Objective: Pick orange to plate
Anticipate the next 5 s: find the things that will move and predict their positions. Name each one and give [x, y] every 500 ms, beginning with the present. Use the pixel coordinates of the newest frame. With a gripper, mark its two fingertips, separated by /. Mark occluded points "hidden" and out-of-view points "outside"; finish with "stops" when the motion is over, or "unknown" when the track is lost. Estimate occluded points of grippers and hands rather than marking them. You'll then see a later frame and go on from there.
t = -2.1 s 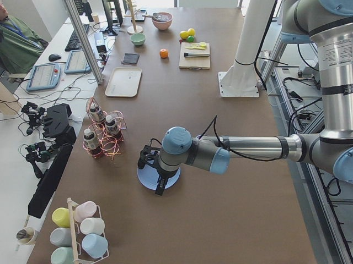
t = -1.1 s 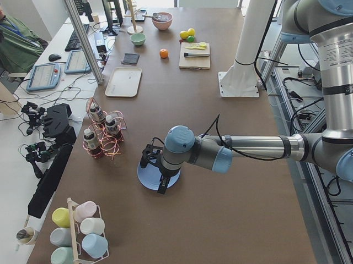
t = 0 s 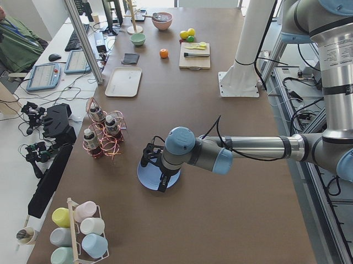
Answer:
blue plate: [159, 170] [159, 170] [159, 170] [159, 170] [159, 170] [159, 170] [159, 170] [159, 170] [159, 170] [159, 170] [159, 159]
robot's left gripper: [161, 188]/[167, 169] [160, 184]/[166, 165] [159, 185]/[166, 166] [159, 184]/[166, 165] [160, 184]/[167, 165] [159, 193]/[165, 173] [148, 208]/[155, 188] [149, 203]/[155, 185] [155, 199]/[161, 182] [155, 195]/[162, 180] [158, 189]/[159, 186]
robot's right gripper: [179, 2]/outside [178, 1]/outside [178, 1]/outside [178, 1]/outside [178, 1]/outside [177, 1]/outside [169, 7]/[170, 3] [165, 17]/[167, 13] [163, 19]/[165, 15] stops

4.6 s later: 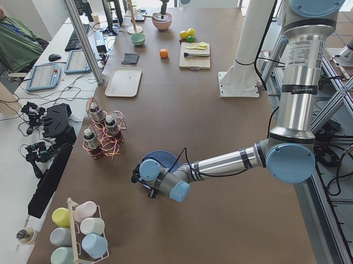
blue plate: [159, 170] [159, 155] [160, 139] [160, 124] [165, 102] [170, 84] [174, 77] [175, 75] [173, 77] [171, 78] [169, 79]
robot's left gripper: [157, 193]/[161, 182] [157, 188]/[158, 186] [154, 169]/[155, 168] [155, 142]/[155, 141] [163, 117]/[163, 117] [172, 95]/[171, 94] [181, 88]/[181, 87] [178, 87]/[178, 87] [173, 90]/[173, 89] [174, 95]/[172, 86] [174, 96]/[172, 85]
robot's right gripper: [163, 20]/[164, 16] [162, 20]/[164, 16] [162, 20]/[164, 16] [162, 24]/[164, 20] [163, 36]/[165, 31] [164, 44]/[165, 39] [164, 49]/[166, 44] [165, 51]/[166, 45] [165, 52]/[166, 46] [165, 54]/[166, 48] [163, 56]/[164, 50]

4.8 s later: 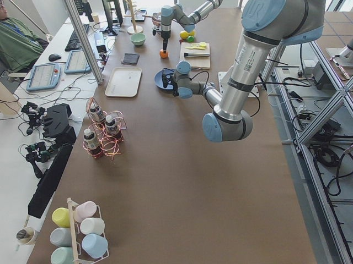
orange: [164, 53] [164, 53] [164, 53] [164, 54] [165, 62] [169, 70] [170, 75] stops
robot's left gripper: [174, 96]/[172, 84] [173, 96]/[171, 85] [171, 96]/[169, 84] [166, 97]/[165, 85] [154, 110]/[158, 98] [146, 123]/[152, 110] [138, 144]/[145, 128] [135, 149]/[143, 133] [135, 149]/[142, 133] [130, 157]/[140, 141] [129, 174]/[141, 157]
robot's right gripper: [164, 55]/[165, 49] [162, 57]/[163, 51] [162, 58]/[163, 53] [161, 58]/[162, 54] [163, 66]/[165, 62] [169, 75]/[170, 70] [167, 81]/[169, 75] [167, 82]/[168, 77] [167, 81]/[168, 74] [164, 65]/[166, 59] [162, 42]/[163, 36]

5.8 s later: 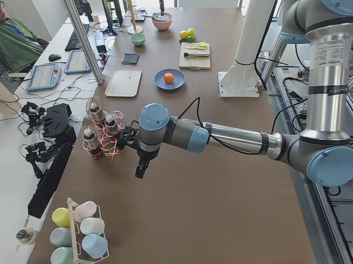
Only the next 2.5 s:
robot's left gripper: [142, 175]/[149, 157] [151, 183]/[158, 164] [159, 190]/[165, 171] [162, 194]/[167, 174] stops
robot's right gripper: [164, 15]/[162, 9] [173, 5]/outside [180, 3]/outside stops

